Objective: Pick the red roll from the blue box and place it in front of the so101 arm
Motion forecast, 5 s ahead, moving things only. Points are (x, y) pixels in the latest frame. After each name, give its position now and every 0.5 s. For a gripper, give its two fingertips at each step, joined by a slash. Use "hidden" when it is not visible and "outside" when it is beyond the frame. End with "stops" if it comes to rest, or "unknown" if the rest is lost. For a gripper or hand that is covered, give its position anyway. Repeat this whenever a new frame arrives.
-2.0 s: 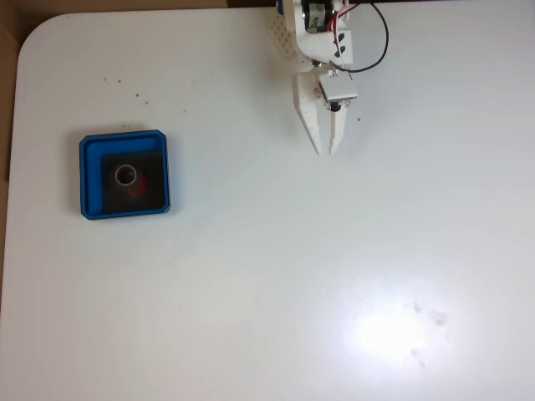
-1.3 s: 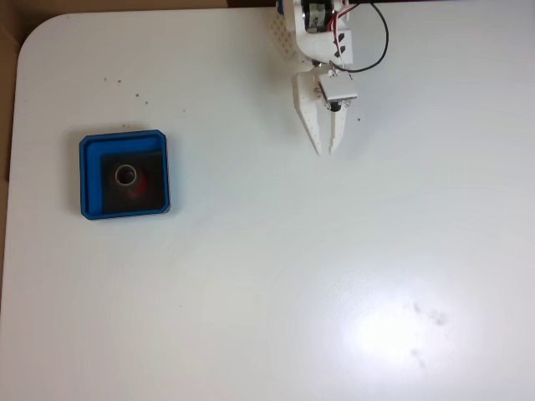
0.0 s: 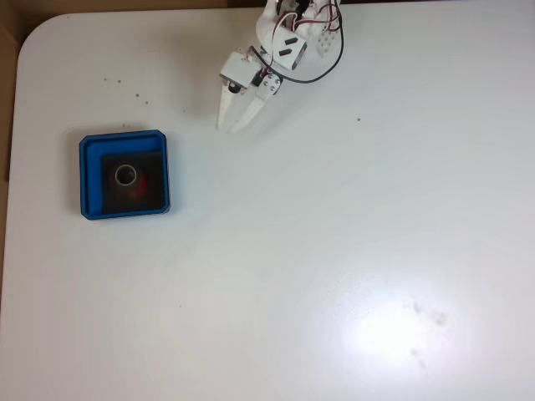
white robot gripper: (218, 129)/(228, 133) (193, 109)/(202, 116) (155, 125)/(164, 130) (125, 163)/(135, 169) (125, 174)/(135, 181) (127, 175)/(139, 185) (131, 176)/(144, 187) (131, 176)/(145, 188) (133, 180)/(148, 193) stops

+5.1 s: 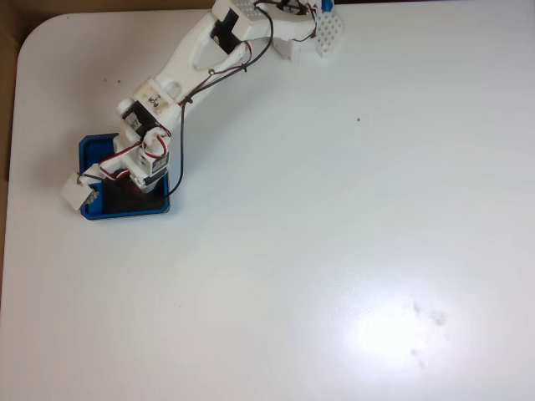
red tape roll: (129, 179) (126, 175) (103, 165) (106, 145) (198, 158) (240, 161) (282, 164) (299, 165) (299, 163) stops
white robot gripper: (134, 181)/(145, 191) (131, 180)/(141, 191) (106, 165)/(114, 182) (110, 144)/(118, 165) (200, 154)/(214, 171) (243, 158)/(257, 169) (287, 163)/(301, 167) (304, 165)/(318, 166) (304, 162)/(318, 164) stops

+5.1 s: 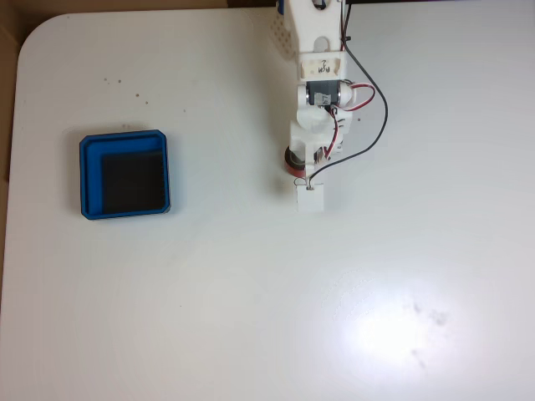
white robot gripper: (306, 160)/(319, 162) (306, 160)/(320, 161) (306, 160)/(323, 162) (307, 163)/(324, 163) (309, 162)/(326, 160) stops

